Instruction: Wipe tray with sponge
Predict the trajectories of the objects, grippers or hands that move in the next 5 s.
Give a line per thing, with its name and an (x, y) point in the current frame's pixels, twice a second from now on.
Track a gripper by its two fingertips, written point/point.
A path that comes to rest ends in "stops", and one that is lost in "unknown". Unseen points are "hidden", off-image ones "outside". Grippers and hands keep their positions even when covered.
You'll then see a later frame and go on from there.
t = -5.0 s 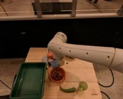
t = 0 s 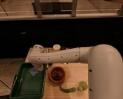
blue sponge: (34, 71) (34, 72) (33, 73) (33, 74) (33, 75) (32, 76) (32, 77) (32, 78) (31, 80) (31, 81) (30, 82)
robot's right gripper: (37, 68)/(36, 67) (36, 69)/(36, 69) (35, 70)/(35, 70) (35, 72)/(34, 71) (34, 73)/(33, 72) (33, 74)/(32, 74) (32, 76)/(31, 75) (32, 77)/(31, 76) (32, 78)/(31, 77) stops

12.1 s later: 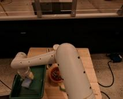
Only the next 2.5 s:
blue sponge: (27, 83) (30, 85) (34, 81) (30, 80) (28, 83) (33, 85)
robot's right gripper: (27, 80)/(26, 80) (29, 84)/(28, 84) (35, 77)/(34, 77) (31, 75)/(30, 75) (25, 83)/(24, 83) (32, 84)/(31, 84)

